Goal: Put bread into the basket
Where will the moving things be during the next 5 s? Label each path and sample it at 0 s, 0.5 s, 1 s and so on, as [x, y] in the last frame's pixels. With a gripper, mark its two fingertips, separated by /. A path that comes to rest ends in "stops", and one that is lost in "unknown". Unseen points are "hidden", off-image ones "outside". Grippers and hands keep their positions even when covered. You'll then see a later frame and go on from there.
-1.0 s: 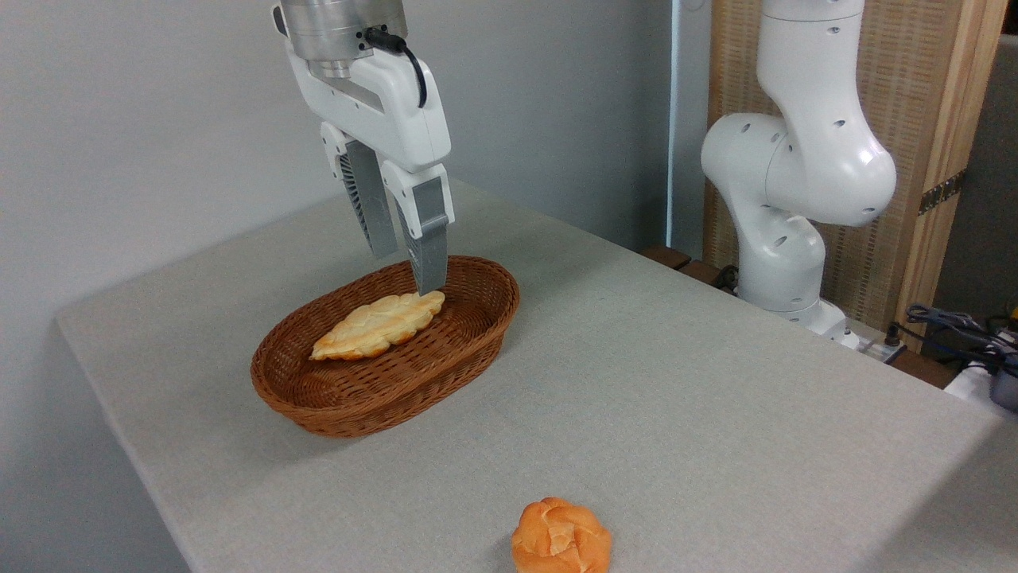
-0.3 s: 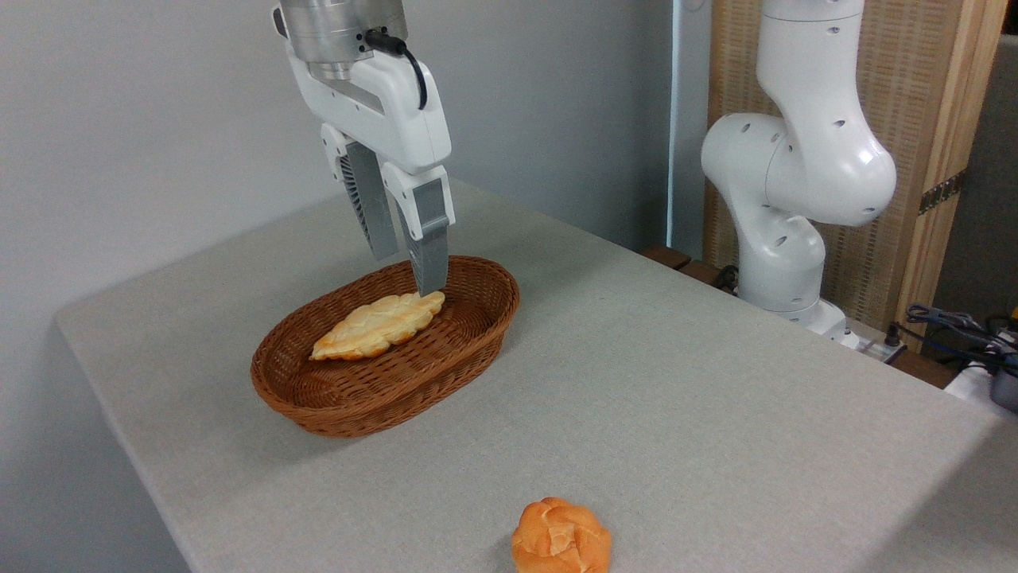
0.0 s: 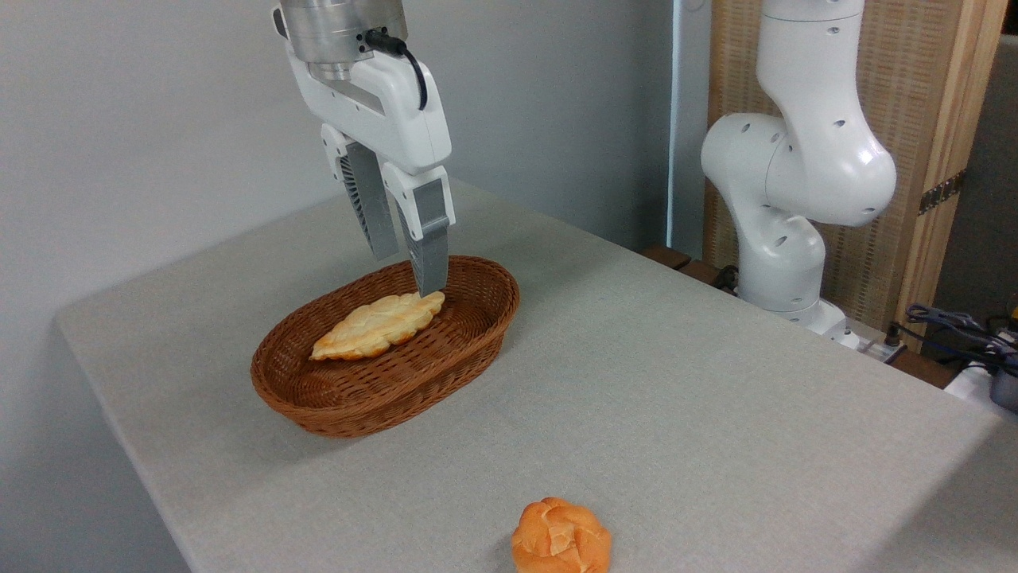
round orange bread roll: [562, 541] [562, 541] [562, 541] [562, 541] [559, 542] [557, 543] [514, 479] [396, 301] [364, 328] [372, 356] [385, 368]
robot gripper: [383, 258]/[429, 294] [439, 360]/[498, 407] [489, 444]/[547, 497] [536, 516]/[584, 571] [540, 523]/[581, 571] [544, 530]/[577, 571] [499, 468]/[528, 508] [382, 285]/[406, 312] [352, 314]/[376, 344] [334, 319]/[365, 356] [343, 298]/[384, 339]

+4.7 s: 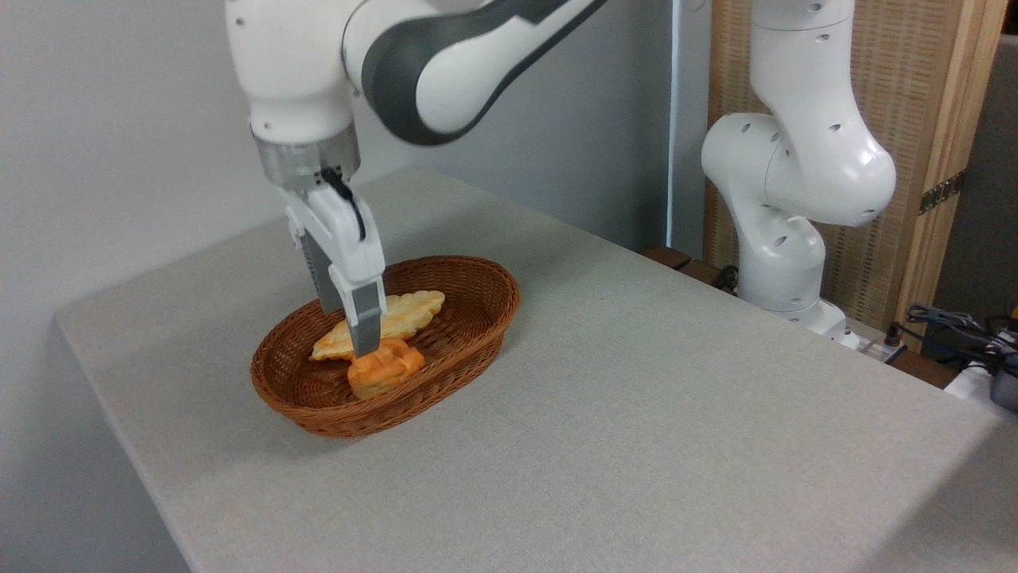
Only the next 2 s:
robot gripper: [329, 314]/[366, 355] [352, 288]/[395, 329] [375, 261]/[425, 303] [382, 259]/[433, 298] [383, 263]/[434, 298]

